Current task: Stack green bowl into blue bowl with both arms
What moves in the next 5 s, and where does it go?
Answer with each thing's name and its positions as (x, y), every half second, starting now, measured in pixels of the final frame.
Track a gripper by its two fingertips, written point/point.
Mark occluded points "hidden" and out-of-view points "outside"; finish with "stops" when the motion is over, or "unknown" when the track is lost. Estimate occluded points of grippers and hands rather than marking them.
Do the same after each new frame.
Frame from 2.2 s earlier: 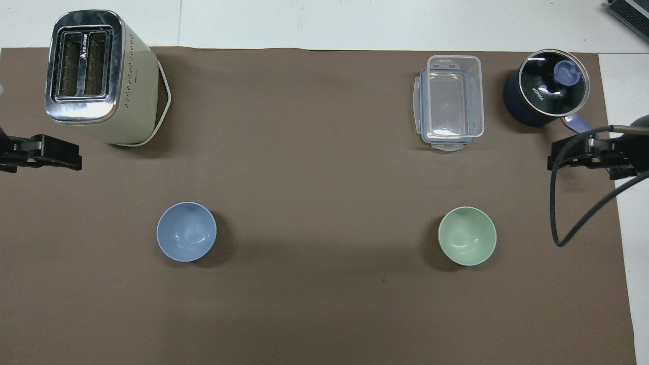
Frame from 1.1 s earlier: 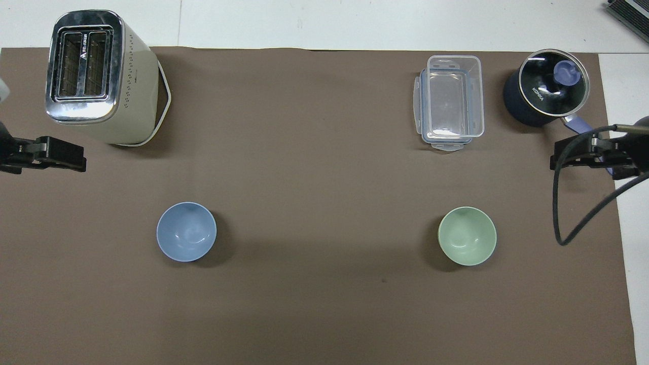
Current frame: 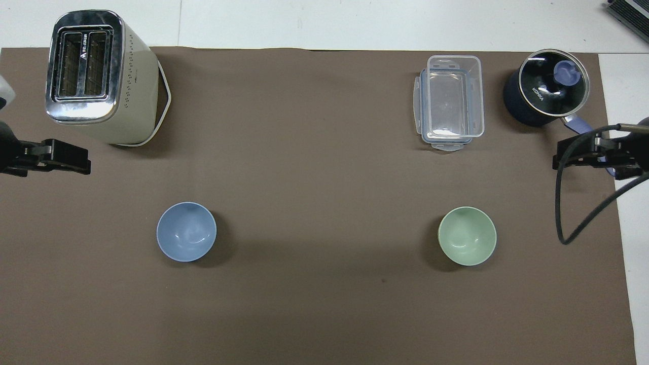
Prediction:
blue bowl: (187, 231) (187, 231) (187, 231) (187, 231) (187, 231) (187, 231) (187, 231) (187, 231) (186, 229) (187, 223) (180, 213)
robot's left gripper: (81, 165)/(21, 168) (80, 166)/(21, 170) (81, 170)/(25, 173) (97, 171)/(45, 173) (115, 178)/(67, 178) (144, 186)/(101, 186) (167, 205)/(128, 204) (183, 222)/(148, 220) (176, 221)/(162, 220) (172, 219)/(166, 219) (159, 205)/(155, 204)

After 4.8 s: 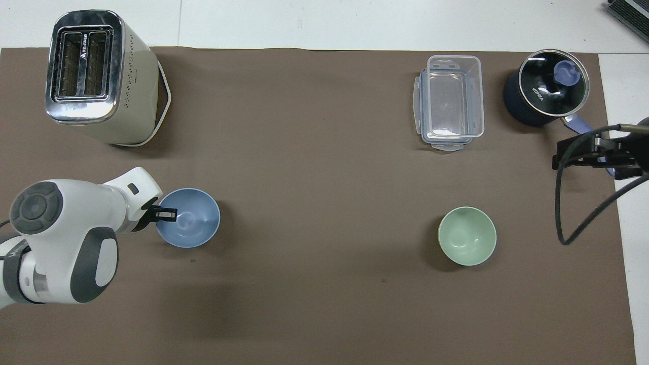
blue bowl: (188, 218) (165, 203) (165, 203) (214, 212) (270, 227) (304, 246) (313, 259) (310, 264) stops
robot's left gripper: (166, 211)/(162, 211) (141, 196)/(136, 196) (140, 198)/(135, 198) (193, 206)/(188, 206) (251, 222)/(246, 222) (282, 242)/(277, 242) (292, 254)/(288, 254) (295, 249)/(269, 250) (271, 215)/(228, 220) (208, 183)/(162, 187) (116, 171)/(66, 168)

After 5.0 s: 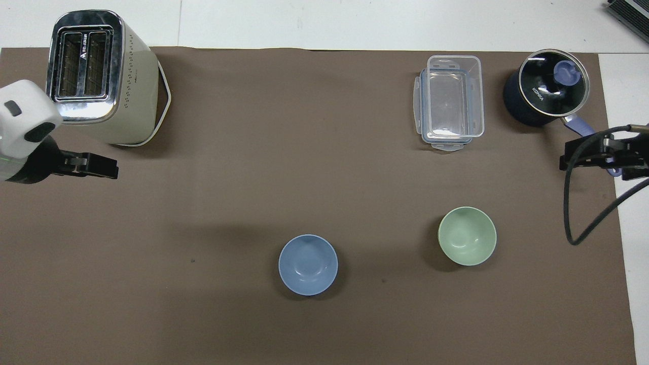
robot's left gripper: (109, 170)/(59, 167) (72, 165)/(11, 161) (69, 167)/(8, 164) (60, 168)/outside stops
robot's right gripper: (625, 172)/(565, 163) (625, 172)/(565, 163) (625, 172)/(565, 163) (625, 172)/(565, 163) (624, 172)/(565, 163) (624, 172)/(565, 163) (610, 172)/(553, 163) (560, 185)/(513, 178) (518, 211)/(479, 207) (508, 221)/(471, 220) (500, 229)/(466, 229)

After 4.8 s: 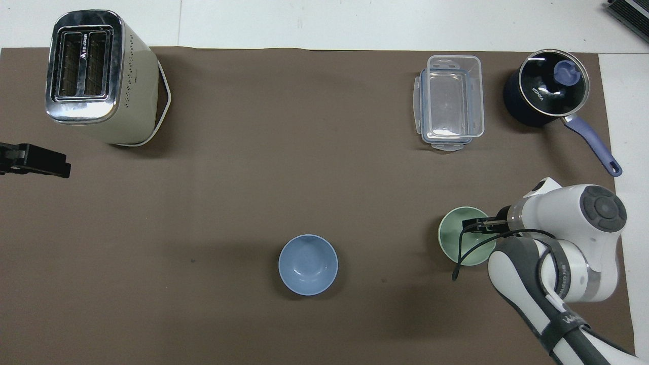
green bowl: (467, 236) (462, 236) (458, 236) (423, 243) (370, 258) (320, 271) (307, 273) (307, 268) stops
robot's right gripper: (502, 227)/(467, 227) (491, 231)/(471, 232) (482, 232)/(480, 233) (456, 235)/(454, 235) (397, 253)/(395, 254) (343, 269)/(340, 269) (336, 271)/(334, 271) (335, 267)/(333, 267) (337, 266)/(330, 266) (342, 261)/(318, 261) (376, 246)/(339, 242)

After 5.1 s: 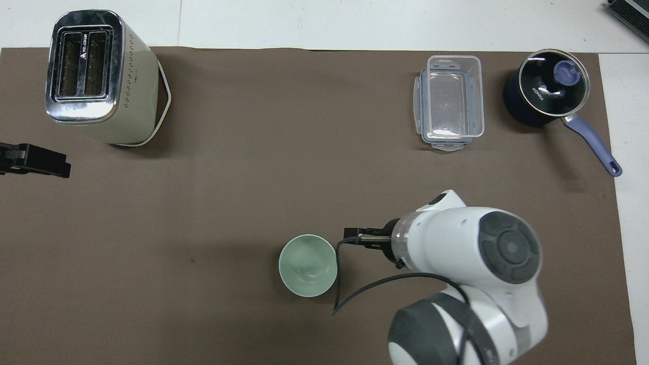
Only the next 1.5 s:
robot's right gripper: (394, 240)/(354, 236) (508, 204)/(458, 199) (587, 165)/(527, 156) (618, 164)/(556, 156)

